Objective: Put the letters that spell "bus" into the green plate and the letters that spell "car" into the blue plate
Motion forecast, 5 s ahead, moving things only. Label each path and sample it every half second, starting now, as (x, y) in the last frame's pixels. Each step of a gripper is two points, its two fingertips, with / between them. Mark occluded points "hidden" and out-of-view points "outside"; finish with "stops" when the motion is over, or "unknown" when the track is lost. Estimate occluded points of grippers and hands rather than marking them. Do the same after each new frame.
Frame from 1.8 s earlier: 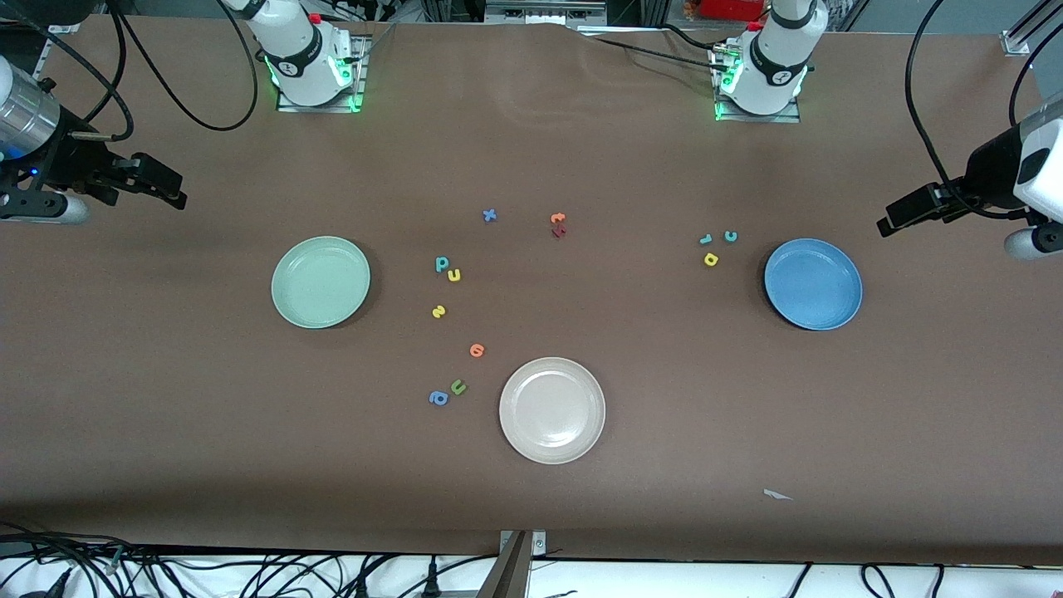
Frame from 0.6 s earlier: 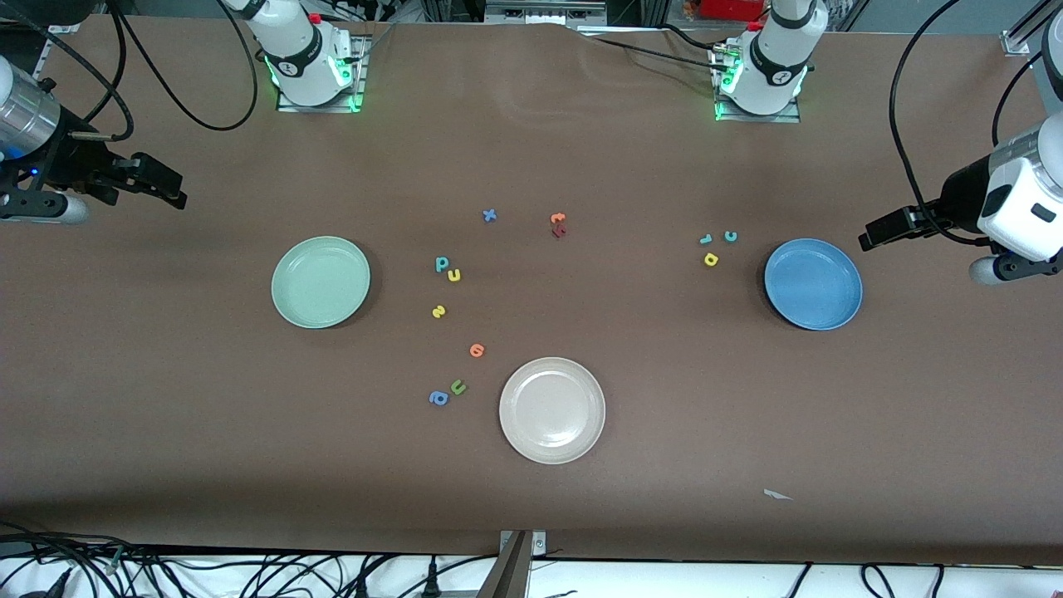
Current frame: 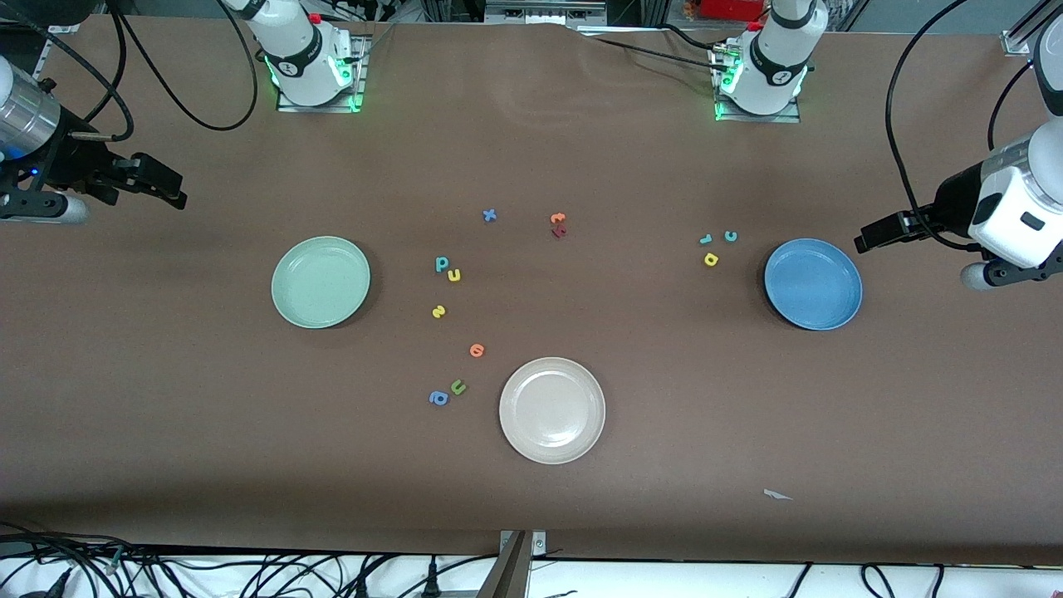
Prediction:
robot's left gripper: (858, 245)/(913, 233) (858, 245)/(913, 233) (857, 245)/(913, 233) (857, 245)/(913, 233) (857, 245)/(913, 233) (857, 246)/(912, 234) (856, 246)/(911, 234) (856, 246)/(911, 234) (848, 246)/(903, 234) (789, 255)/(839, 246) (754, 246)/(798, 238)
robot's right gripper: (119, 200)/(181, 203) (120, 199)/(182, 202) (120, 199)/(182, 202) (120, 198)/(182, 202) (119, 196)/(181, 201) (115, 195)/(178, 199) (112, 194)/(174, 199) (114, 195)/(176, 200) (207, 228)/(263, 228) (329, 282)/(379, 282) (377, 305)/(405, 304)

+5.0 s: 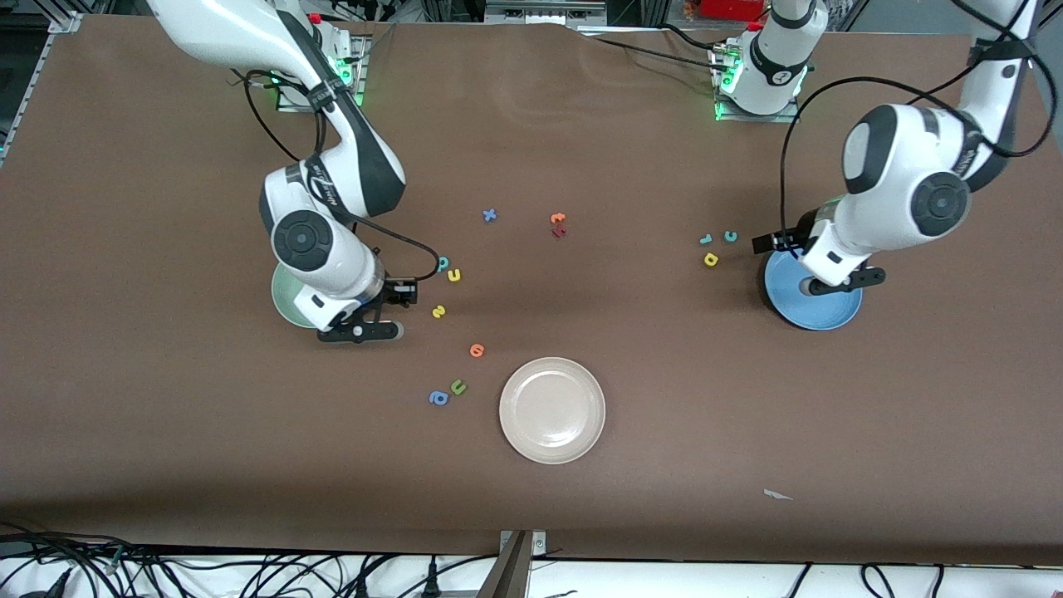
yellow letter s: (438, 311) (438, 311) (438, 311) (438, 311) hidden hidden hidden hidden hidden (321, 282) (321, 282)
robot's left gripper: (757, 247)/(801, 239) (734, 239)/(773, 232) (724, 234)/(752, 230) (715, 228)/(742, 225) (715, 235)/(741, 233) (720, 235)/(739, 234) (723, 235)/(735, 235) (723, 235)/(735, 235) (741, 239)/(753, 238) (832, 249)/(844, 250) (826, 264)/(838, 265)
robot's right gripper: (373, 305)/(403, 303) (410, 313)/(437, 313) (415, 316)/(441, 315) (422, 315)/(448, 314) (426, 316)/(443, 315) (423, 316)/(435, 315) (348, 299)/(361, 297) (311, 287)/(329, 283) (306, 282)/(351, 277) (386, 267)/(421, 263) (436, 268)/(456, 264)

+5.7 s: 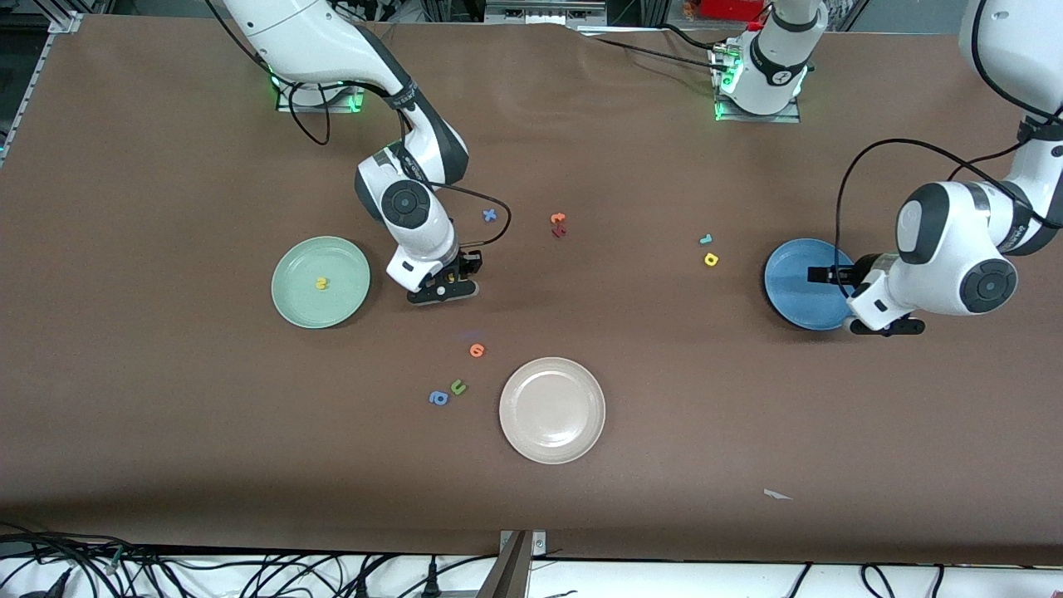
robot's left gripper: (810, 273)/(854, 273) (750, 270)/(792, 258) (710, 274)/(743, 257) (700, 271)/(726, 256) (696, 270)/(721, 255) (696, 267)/(714, 256) (697, 266)/(713, 257) (699, 264)/(710, 258) (700, 264)/(710, 259) (724, 269)/(735, 263) (810, 266)/(822, 262)
robot's right gripper: (445, 280)/(464, 277) (449, 280)/(460, 279) (427, 284)/(439, 283) (331, 275)/(343, 272) (319, 262)/(332, 259) (323, 263)/(363, 255) (405, 252)/(445, 252) (429, 264)/(453, 263) (431, 262)/(454, 262) (437, 262)/(449, 262) (396, 268)/(409, 268)

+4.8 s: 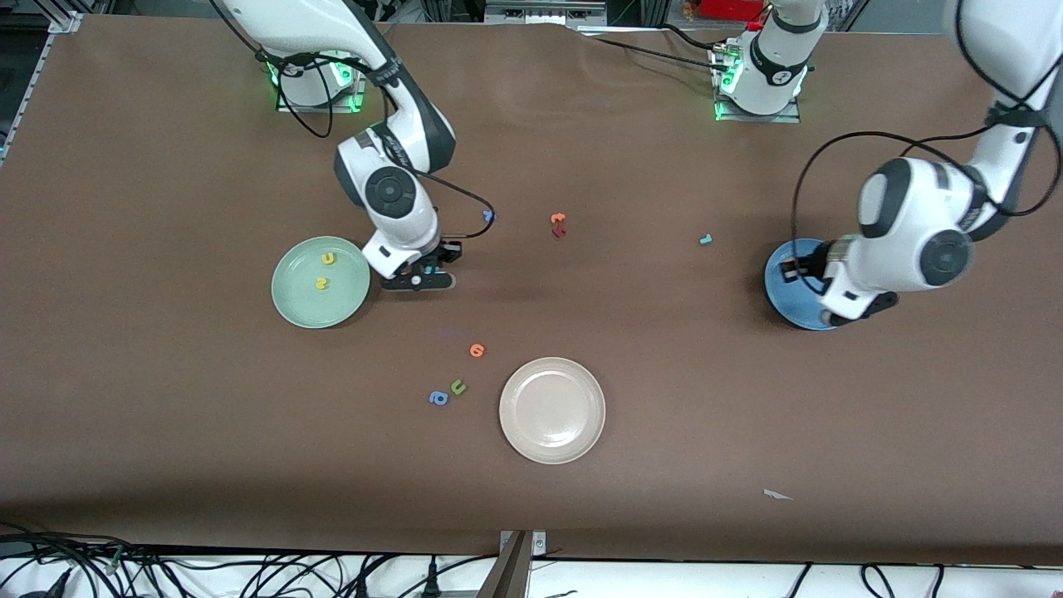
robot's left gripper: (783, 267)/(795, 263) (809, 267)/(821, 264) (795, 270)/(831, 263) (737, 259)/(775, 248) (698, 248)/(732, 237) (689, 237)/(716, 229) (694, 237)/(713, 233) stops
robot's right gripper: (425, 265)/(438, 264) (337, 279)/(350, 277) (328, 278)/(342, 276) (305, 278)/(349, 269) (252, 262)/(308, 254) (202, 224)/(262, 215) (194, 223)/(254, 217) (95, 192)/(162, 192) (101, 182)/(167, 183) stops

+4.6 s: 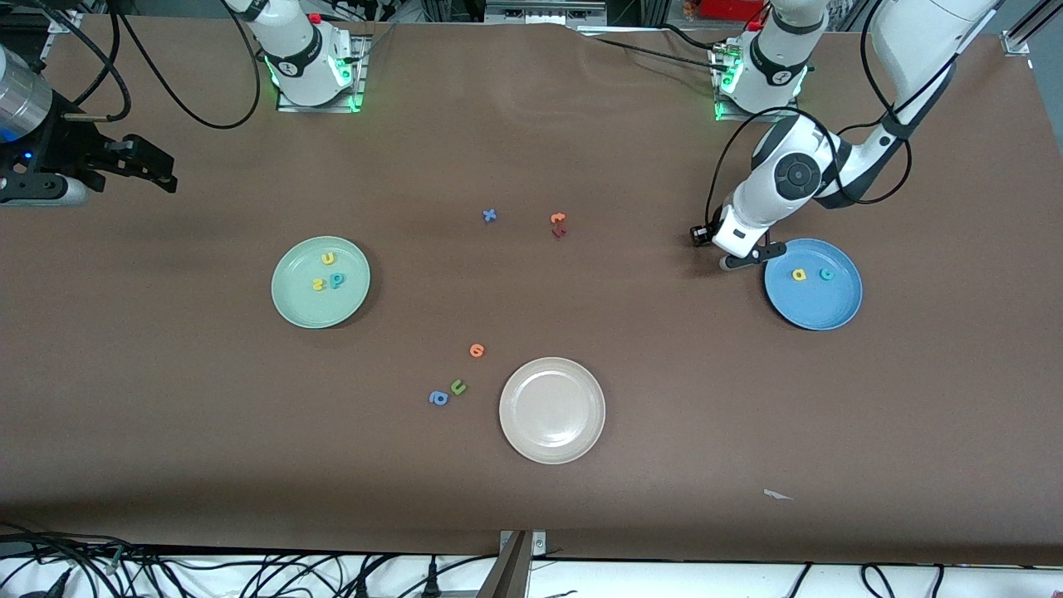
teal letter r: (706, 239) hidden hidden hidden hidden hidden hidden (777, 272) stops
robot's left gripper: (695, 242)/(713, 237) (698, 242)/(709, 239) (702, 246)/(713, 243) (761, 265)/(774, 262) (788, 268)/(801, 265) (778, 267)/(799, 264) (797, 268)/(837, 261) (862, 252)/(919, 239) (887, 261)/(947, 245) (871, 261)/(932, 243) (887, 240)/(946, 224)

